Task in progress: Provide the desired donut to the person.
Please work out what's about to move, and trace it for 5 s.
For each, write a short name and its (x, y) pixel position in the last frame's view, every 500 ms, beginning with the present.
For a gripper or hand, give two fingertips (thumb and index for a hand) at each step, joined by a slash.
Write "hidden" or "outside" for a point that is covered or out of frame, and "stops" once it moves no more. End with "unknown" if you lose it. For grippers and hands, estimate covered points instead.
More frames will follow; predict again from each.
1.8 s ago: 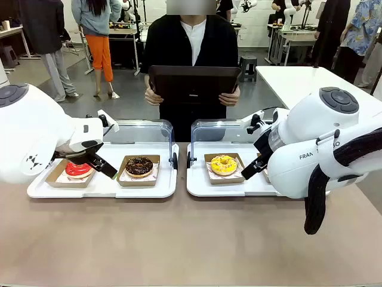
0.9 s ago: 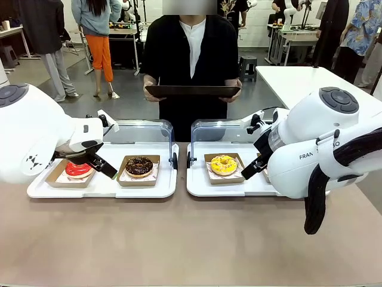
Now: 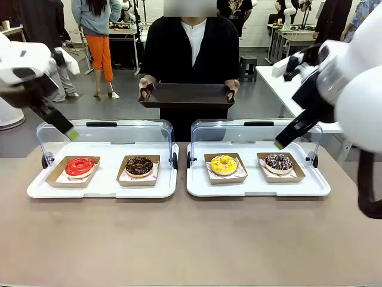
hand on the left: (144, 87)/(147, 97) (145, 87)/(148, 97) (145, 87)/(147, 97) (145, 86)/(145, 96) (145, 84)/(142, 95) (145, 84)/(140, 95) (144, 85)/(139, 95) (144, 85)/(138, 96) (144, 85)/(138, 96) (143, 84)/(137, 94) (141, 83)/(135, 93)
hand on the right: (230, 86)/(229, 97) (233, 85)/(232, 97) (232, 86)/(232, 99) (228, 84)/(230, 97) (225, 83)/(228, 96) (224, 82)/(227, 95) (223, 83)/(226, 96) (223, 84)/(226, 96) (223, 84)/(226, 96) (223, 81)/(225, 94) (238, 69)/(242, 84)
robot's left gripper: (75, 138)/(58, 122) (69, 123)/(51, 107) (70, 124)/(53, 109) (73, 103)/(72, 98) (37, 83)/(56, 84) (32, 84)/(51, 84) (7, 93)/(29, 86) outside/(17, 77) outside/(8, 75) stops
robot's right gripper: (302, 128)/(278, 145) (316, 113)/(289, 132) (313, 113)/(288, 130) (321, 90)/(315, 91) (334, 85)/(351, 86) (337, 90)/(355, 93) (363, 75)/outside (376, 87)/outside (379, 86)/outside stops

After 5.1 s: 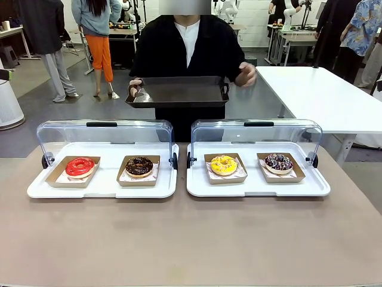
hand on the left: (141, 83)/(135, 93) (143, 80)/(138, 91) (141, 81)/(136, 92) (137, 81)/(133, 93) (135, 83)/(131, 95) (135, 85)/(130, 97) stops
hand on the right: (241, 67)/(246, 82) (281, 83)/(285, 95) (282, 100)/(292, 118) (279, 102)/(290, 118) (279, 100)/(292, 117) (279, 99)/(292, 116) (276, 99)/(288, 115) (275, 100)/(286, 117) (274, 100)/(284, 118) stops
robot's right gripper: (380, 86)/outside (380, 86)/outside (380, 86)/outside (380, 86)/outside (380, 86)/outside (379, 87)/outside (358, 102)/(378, 115) (329, 137)/(350, 158) (321, 162)/(340, 182) (323, 158)/(341, 179) (313, 162)/(327, 181)

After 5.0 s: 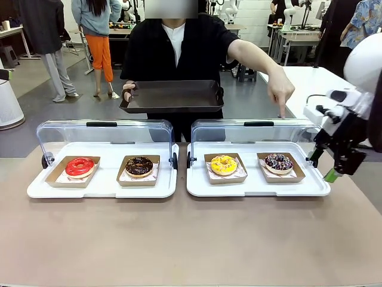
sprinkled chocolate donut in cardboard box: (281, 167) (281, 167) (281, 167) (281, 167) (281, 167) (281, 167) (281, 167) (282, 168) (283, 168) (283, 167) (289, 166)
hand on the right: (274, 101)/(283, 118) (274, 102)/(283, 120) (274, 102)/(282, 118) (275, 102)/(283, 118) (274, 100)/(282, 118) (275, 101)/(283, 120) (275, 101)/(283, 120) (275, 101)/(283, 120) (276, 100)/(283, 119) (276, 99)/(284, 117) (258, 88)/(267, 99)
robot's right gripper: (313, 162)/(327, 181) (302, 169)/(312, 188) (298, 170)/(307, 188) (297, 169)/(305, 186) (297, 172)/(304, 189) (295, 173)/(301, 189) (296, 179)/(298, 184) (296, 181)/(297, 183) (296, 182)/(296, 182) (296, 180)/(296, 180) (302, 175)/(302, 176)

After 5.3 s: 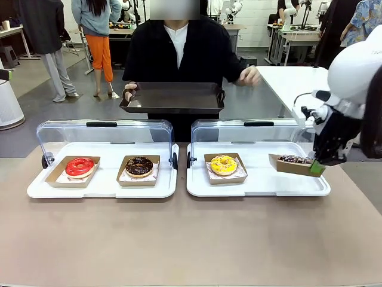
sprinkled chocolate donut in cardboard box: (296, 164) (309, 144) (307, 117) (307, 118) (307, 118) (307, 118) (299, 100) (253, 93) (222, 102) (216, 105) (215, 104)
hand on the left: (136, 86)/(130, 97) (137, 86)/(131, 97) (137, 84)/(130, 96) (135, 87)/(127, 99) (134, 91)/(126, 102) (135, 95)/(128, 104) (136, 96)/(130, 104) (136, 95)/(129, 104) (134, 95)/(127, 103) stops
hand on the right: (241, 78)/(249, 83) (222, 85)/(226, 99) (215, 87)/(222, 97) (223, 91)/(231, 104) (229, 95)/(238, 108) (233, 98)/(243, 109) (234, 98)/(244, 109) (232, 97)/(242, 108) stops
robot's right gripper: (312, 172)/(312, 172) (337, 151)/(337, 151) (332, 122)/(332, 122) (332, 122)/(333, 122) (332, 122)/(332, 122) (332, 122)/(332, 122) (323, 102)/(323, 102) (273, 86)/(273, 86) (234, 109)/(234, 110) (230, 106)/(230, 106) (227, 104)/(227, 104)

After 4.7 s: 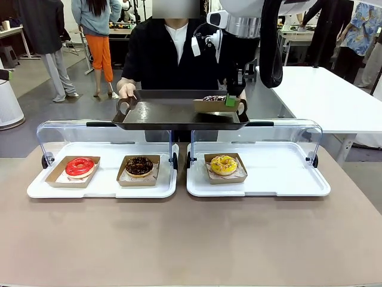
sprinkled chocolate donut in cardboard box: (217, 104) (214, 104) (214, 105) (214, 106) (214, 107) (213, 108) (212, 108) (211, 108) (211, 107) (211, 104) (212, 96)
hand on the left: (132, 96)/(125, 103) (131, 96)/(124, 103) (131, 96)/(124, 103) (131, 95)/(124, 103) (131, 95)/(123, 103) (130, 94)/(123, 102) (129, 95)/(123, 103) (128, 95)/(122, 103) (129, 94)/(122, 102) (130, 91)/(124, 100) (138, 86)/(133, 98)
hand on the right: (230, 97)/(240, 109) (230, 97)/(240, 109) (230, 97)/(240, 109) (229, 97)/(240, 109) (229, 96)/(239, 108) (228, 96)/(238, 108) (227, 95)/(237, 107) (226, 95)/(236, 107) (226, 94)/(236, 106) (226, 91)/(235, 104) (226, 86)/(234, 98)
robot's right gripper: (229, 105)/(229, 105) (227, 105)/(227, 105) (228, 110)/(228, 110) (225, 108)/(227, 113) (224, 101)/(229, 114) (224, 98)/(231, 113) (261, 94)/(272, 110) (301, 104)/(314, 121) (300, 104)/(313, 121) (299, 103)/(312, 120) (311, 92)/(327, 104)

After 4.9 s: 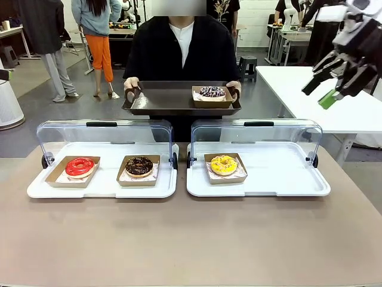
hand on the left: (136, 86)/(131, 99) (144, 87)/(141, 97) (147, 87)/(143, 97) (142, 79)/(142, 90) (143, 66)/(142, 78) (148, 101)/(144, 123) (147, 101)/(144, 122) (146, 101)/(145, 122) (146, 101)/(145, 122) (145, 100)/(144, 121) (142, 100)/(143, 120)
robot's left gripper: outside/(9, 77) outside/(9, 77) outside/(9, 77) outside/(9, 77) outside/(9, 77) outside/(9, 77) outside/(9, 77) outside/(9, 77) outside/(9, 77) outside/(18, 72) (35, 88)/(61, 79)
robot's right gripper: (306, 94)/(321, 106) (336, 92)/(355, 102) (359, 89)/(376, 104) (353, 93)/(371, 106) (349, 108)/(369, 119) (356, 105)/(377, 118) stops

